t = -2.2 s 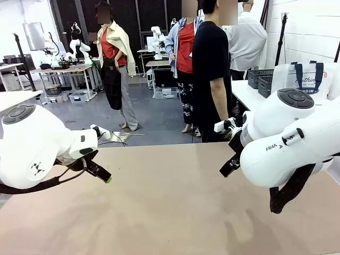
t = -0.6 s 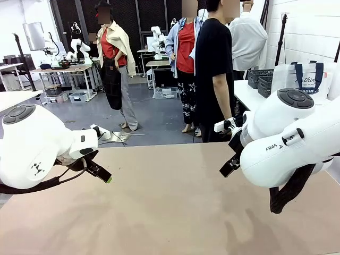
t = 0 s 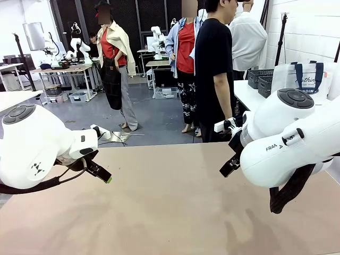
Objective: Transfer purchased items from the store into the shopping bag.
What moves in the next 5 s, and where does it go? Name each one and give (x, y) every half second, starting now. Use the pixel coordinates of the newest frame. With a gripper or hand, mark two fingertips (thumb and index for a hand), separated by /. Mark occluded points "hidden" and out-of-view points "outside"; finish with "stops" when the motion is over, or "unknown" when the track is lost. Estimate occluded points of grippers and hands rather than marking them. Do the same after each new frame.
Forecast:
translucent tote bag with navy handles: (304, 85) (304, 85) (304, 85) (295, 85) (275, 83) (249, 84) (208, 108) (189, 127) (184, 144) (183, 148) (183, 148)
hand on the left: (235, 133)/(232, 139) (253, 112)/(253, 117) (271, 90)/(274, 95) (267, 84)/(271, 92) (248, 84)/(251, 94) (219, 88)/(222, 97) (188, 101)/(188, 108) (173, 112)/(172, 119) (171, 121)/(169, 130) (167, 124)/(164, 133) (170, 126)/(168, 133)
hand on the right: outside outside outside outside (249, 92)/(246, 99) outside (206, 108)/(203, 115) (204, 118)/(203, 127) (201, 136)/(203, 146) (208, 129)/(212, 142) (226, 129)/(229, 139)

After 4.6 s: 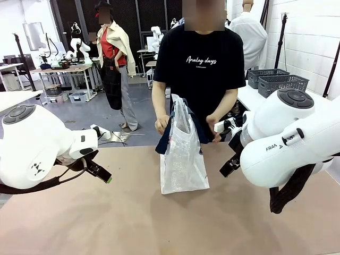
dark grey plastic basket: (283, 87) (283, 87) hidden hidden (283, 87) (283, 87) (283, 87) (283, 87) (285, 82) (293, 79) (295, 84)
hand on the left: (166, 124)/(163, 133) (171, 126)/(169, 133) (172, 126)/(171, 134) (189, 132)/(187, 139) (205, 138)/(202, 144) (235, 116)/(234, 123) (269, 86)/(270, 94) (277, 84)/(276, 93) (278, 81)/(277, 90) (284, 81)/(280, 89) (282, 86)/(277, 94)
hand on the right: (209, 126)/(215, 140) (231, 130)/(233, 139) (226, 133)/(229, 141) outside outside outside (260, 87)/(262, 92) (260, 87)/(263, 93) (262, 83)/(265, 89) (264, 76)/(269, 81) (259, 76)/(265, 80)
robot's left gripper: (109, 181)/(92, 171) (112, 181)/(95, 172) (115, 168)/(98, 162) (117, 136)/(100, 133) (129, 118)/(112, 116) (134, 116)/(116, 115) (152, 106)/(132, 109) (160, 105)/(140, 110) (169, 105)/(149, 113) (173, 103)/(153, 111) (176, 105)/(156, 113)
robot's right gripper: (241, 161)/(223, 174) (237, 163)/(220, 176) (236, 156)/(219, 166) (240, 117)/(223, 126) (231, 101)/(214, 109) (226, 100)/(208, 107) (213, 94)/(193, 97) (209, 95)/(188, 98) (207, 108)/(185, 110) (203, 109)/(181, 110) (205, 111)/(183, 111)

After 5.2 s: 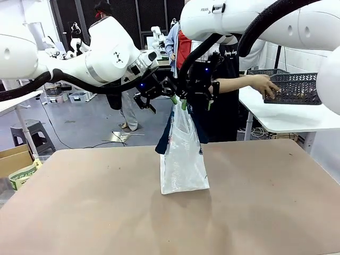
translucent tote bag with navy handles: (183, 148) (183, 148) (183, 148) (183, 148) (183, 148) (182, 148) (174, 146) (173, 145) (171, 144) (171, 145) (169, 146)
dark grey plastic basket: (295, 89) (279, 112) (267, 132) (266, 148) (268, 156) stops
brown notebook: hidden hidden hidden (258, 151) (259, 157) (260, 158) (260, 158) (249, 129) (238, 99) (224, 90) (213, 94)
black hand tool: hidden hidden hidden (250, 148) (250, 154) (252, 156) (253, 157) stops
yellow tape measure: hidden hidden (267, 143) (268, 158) (273, 169) (274, 171) (274, 171) (272, 171) stops
yellow and black screwdriver: hidden hidden hidden (267, 151) (268, 157) (269, 159) (269, 159) (267, 160) (266, 161) hidden hidden
red-handled tool: hidden hidden (256, 133) (256, 144) (257, 152) (258, 154) (258, 154) (265, 156) (271, 158) hidden hidden
hand on the left: (279, 89)/(274, 98) (249, 107)/(245, 116) (234, 112)/(233, 127) (232, 119)/(230, 136) (230, 126)/(229, 145) (235, 125)/(226, 139) (250, 150)/(246, 159) (232, 123)/(232, 130) (215, 96)/(217, 102) (203, 88)/(206, 94) (196, 93)/(199, 99)
hand on the right: (255, 78)/(262, 82) (253, 94)/(250, 100) (248, 106)/(252, 115) (249, 116)/(254, 125) (248, 122)/(254, 131) (249, 122)/(256, 132) (255, 113)/(271, 117) (255, 114)/(269, 119) (256, 114)/(266, 120) (258, 137)/(266, 145) (259, 161)/(265, 169)
robot's left gripper: (176, 104)/(157, 113) (179, 100)/(160, 110) (181, 105)/(161, 114) (181, 113)/(161, 121) (179, 115)/(162, 121) (174, 117)/(167, 120) (163, 120)/(162, 120) (146, 118)/(146, 118) (136, 123)/(136, 123) (137, 123)/(136, 123) (128, 129)/(128, 130)
robot's right gripper: (207, 110)/(184, 109) (208, 108)/(186, 105) (205, 108)/(183, 105) (202, 111)/(181, 109) (202, 111)/(182, 110) (194, 117)/(186, 116) (194, 118)/(194, 118) (201, 118)/(201, 119) (203, 117)/(203, 117) (203, 118)/(203, 118) (206, 120)/(206, 120)

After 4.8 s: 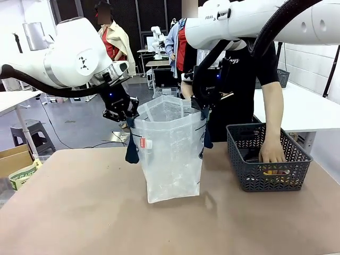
brown notebook: (215, 93) (209, 96) (207, 98) (208, 96) (193, 86) (165, 65) (158, 55) (156, 83) (164, 134) (171, 170) (169, 171)
black hand tool: (256, 156) (256, 156) (256, 157) (259, 158) (261, 142) (250, 112) (225, 100) (217, 100) hidden hidden (166, 116)
yellow tape measure: (271, 171) (269, 170) hidden hidden hidden (253, 102) (229, 92) (221, 94) hidden hidden (160, 99)
hand on the left: (198, 92)/(201, 98) (193, 95)/(196, 101) (191, 96)/(194, 102) (191, 95)/(194, 101) (180, 82)/(184, 90) (154, 57)/(158, 66) (150, 40)/(150, 51) (154, 61)/(147, 69) (155, 86)/(147, 92) (153, 96)/(148, 103) (150, 88)/(147, 97)
hand on the right: (261, 160)/(267, 169) (257, 161)/(263, 169) (254, 162)/(262, 170) (256, 162)/(265, 171) (260, 138)/(266, 151) (254, 105)/(245, 116) (226, 97)/(220, 105) (220, 97)/(218, 104) (202, 89)/(200, 95) (180, 87)/(175, 89) (173, 103)/(160, 100)

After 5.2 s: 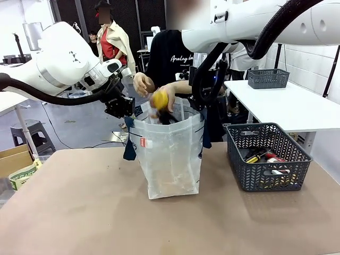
black hand tool: (166, 116) (180, 177) stops
yellow tape measure: (160, 99) (154, 183) stops
yellow and black screwdriver: (256, 158) (256, 158) (256, 158) (256, 158) hidden hidden (249, 148) (240, 117) hidden (160, 116) (165, 157)
yellow utility knife: (276, 182) (276, 182) (276, 182) (276, 182) (276, 182) (276, 182) (276, 180) (269, 161) (247, 114) (204, 101) (182, 93)
white and blue marker: (279, 173) (279, 173) (279, 173) (279, 173) (277, 174) (278, 174) hidden hidden (287, 173) stops
hand on the left: (149, 84)/(147, 94) (160, 94)/(156, 102) (224, 96)/(220, 103) (251, 146)/(245, 156) (259, 158)/(248, 163) (259, 156)/(248, 162) (253, 143)/(244, 152) (237, 110)/(230, 119) (206, 99)/(202, 106) (176, 108)/(171, 117) (164, 118)/(157, 127)
hand on the right: (170, 109)/(154, 104) (164, 71)/(158, 81) (259, 133)/(267, 141) (263, 158)/(273, 161) (271, 158)/(282, 161) (272, 165)/(280, 174) (273, 166)/(281, 174) (266, 155)/(273, 163) (245, 110)/(247, 117) (205, 97)/(204, 104) (184, 88)/(183, 97)

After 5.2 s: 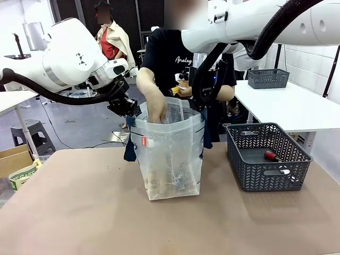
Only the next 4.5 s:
yellow utility knife: (178, 90) (170, 107) (171, 156) (173, 185) stops
red-handled tool: (273, 157) (273, 157) (273, 157) (273, 157) (273, 157) (273, 156) (273, 155) hidden (263, 137) (209, 92)
white and blue marker: (287, 173) (287, 173) (287, 173) (287, 173) (287, 173) (287, 173) (287, 173) (283, 173) (254, 145) (188, 89)
hand on the left: (164, 122)/(156, 130) (149, 86)/(146, 94) (160, 82)/(157, 88) (190, 92)/(187, 98) (222, 120)/(218, 127) (249, 147)/(243, 156) (256, 155)/(249, 163) (278, 163)/(272, 172) (250, 139)/(246, 145) (187, 84)/(183, 90)
hand on the right: (181, 86)/(180, 95) (171, 89)/(164, 101) (174, 86)/(173, 96) (231, 98)/(236, 103) (256, 129)/(263, 132) (265, 156)/(274, 157) (276, 158)/(282, 155) (276, 154)/(280, 159) (260, 134)/(265, 138) (206, 88)/(209, 93)

